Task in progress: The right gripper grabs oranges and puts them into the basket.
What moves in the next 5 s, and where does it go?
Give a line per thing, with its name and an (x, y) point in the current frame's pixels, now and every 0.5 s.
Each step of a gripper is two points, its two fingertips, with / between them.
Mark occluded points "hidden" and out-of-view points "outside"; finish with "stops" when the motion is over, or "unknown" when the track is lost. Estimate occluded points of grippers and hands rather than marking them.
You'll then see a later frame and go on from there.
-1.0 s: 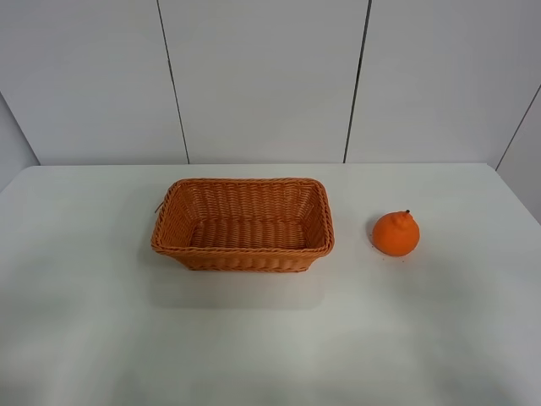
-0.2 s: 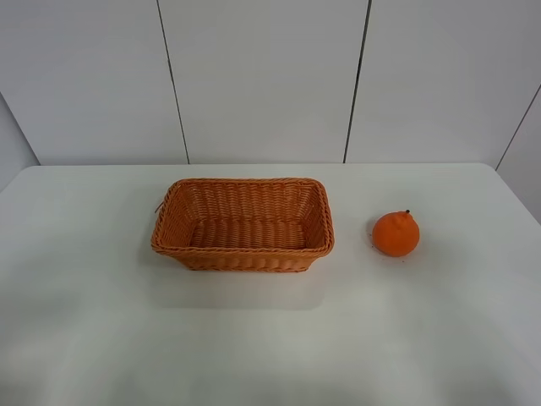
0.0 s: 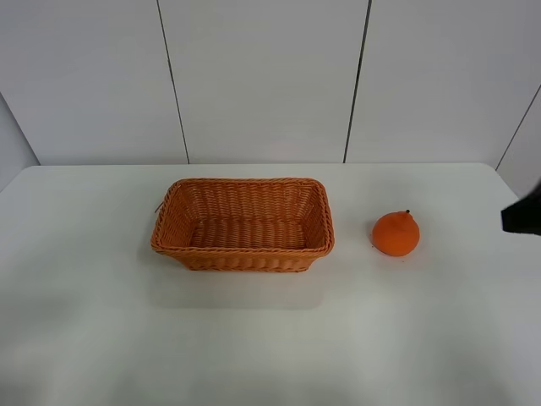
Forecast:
orange with stem: (396, 233) (396, 233) (396, 233) (396, 234) (397, 234) (404, 215) (419, 172) (354, 142) (275, 188) (258, 210) (253, 224)
black right gripper: outside (418, 217)/(477, 214) (381, 220)/(430, 212) (385, 224)/(421, 216) (388, 228)/(411, 220) (396, 212)/(413, 203) (411, 170)/(429, 158) (347, 139)/(363, 128) (269, 185)/(282, 175) (244, 204)/(273, 187) (234, 202)/(280, 178)

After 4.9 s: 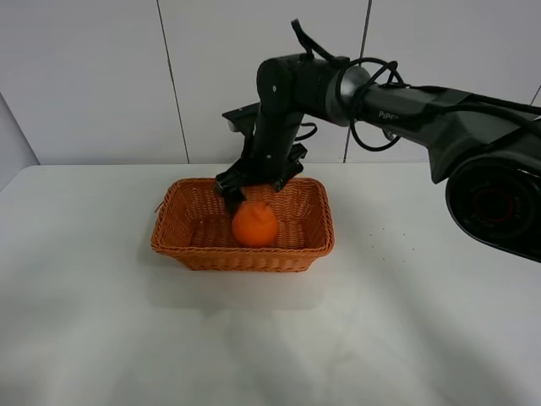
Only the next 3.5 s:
black right gripper: (232, 215)/(277, 190) (240, 160)/(289, 138) (343, 131)/(393, 121) (398, 116)/(450, 112) (440, 194)/(504, 187) (467, 246)/(539, 237) outside outside

